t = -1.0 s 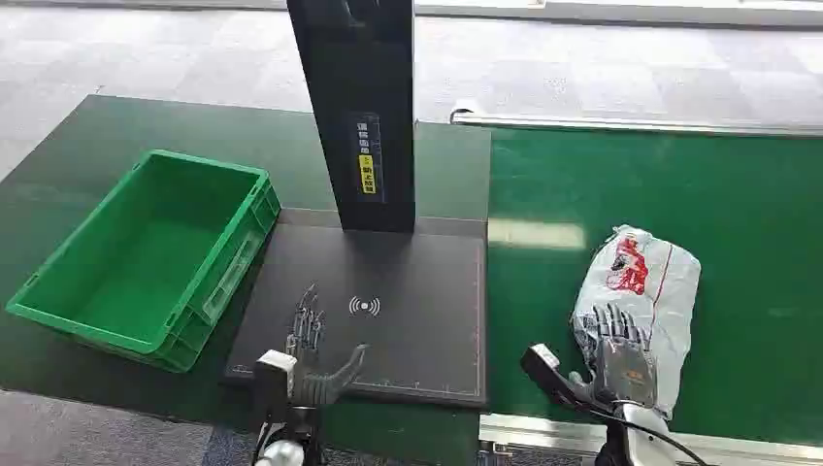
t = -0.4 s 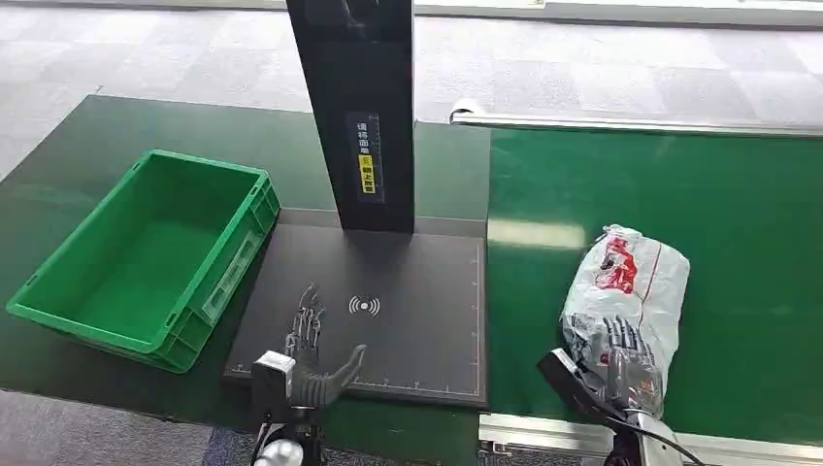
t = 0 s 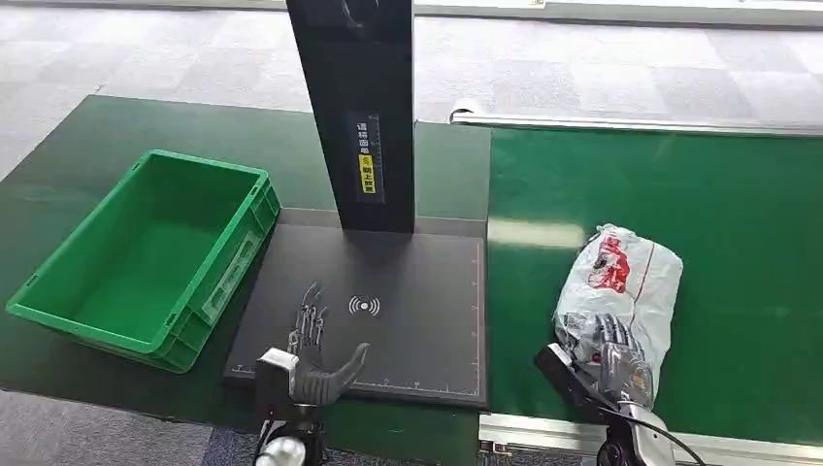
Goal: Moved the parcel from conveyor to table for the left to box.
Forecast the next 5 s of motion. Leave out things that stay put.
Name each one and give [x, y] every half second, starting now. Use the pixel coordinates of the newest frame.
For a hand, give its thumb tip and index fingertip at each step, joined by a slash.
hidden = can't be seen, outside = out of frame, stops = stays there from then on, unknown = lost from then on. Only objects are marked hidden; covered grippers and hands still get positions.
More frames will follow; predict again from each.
white plastic parcel with red print: [619, 310] [611, 303] [616, 296] [593, 275] [508, 224] [427, 269] [345, 314] [329, 302] [320, 315] [310, 328] [310, 334]
left robot hand: [366, 345]/[318, 284] [375, 345]/[327, 283] [377, 345]/[329, 282] [368, 342]/[319, 278] [338, 331]/[282, 262] [315, 330]/[257, 259] [293, 330]/[233, 257] [287, 327]/[223, 266] [301, 350]/[251, 278] [315, 374]/[280, 290] [356, 427]/[360, 348]
right robot hand: [580, 362]/[598, 317] [574, 351]/[585, 315] [571, 342]/[581, 321] [567, 331]/[568, 301] [512, 319]/[517, 272] [436, 328]/[434, 288] [360, 338]/[351, 304] [417, 343]/[428, 247] [495, 350]/[532, 263] [573, 358]/[636, 280] [588, 355]/[657, 280]

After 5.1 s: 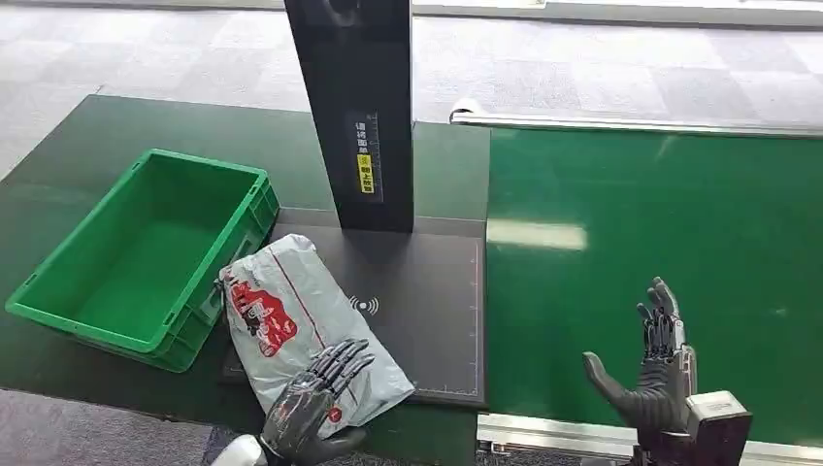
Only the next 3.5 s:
white plastic parcel with red print: [310, 335] [304, 335] [298, 349] [222, 259] [140, 212] [93, 206] [101, 221] [110, 235]
left robot hand: [363, 435]/[373, 358] [359, 412]/[367, 388] [347, 426]/[331, 382] [269, 326]/[272, 296] [213, 238]/[214, 213] [204, 211]/[189, 176] [256, 264]/[229, 210] [309, 318]/[269, 243]
right robot hand: [588, 354]/[657, 279] [584, 352]/[657, 275] [588, 350]/[662, 275] [580, 348]/[655, 272] [575, 339]/[648, 262] [564, 334]/[633, 255] [538, 339]/[598, 261] [512, 344]/[563, 266]

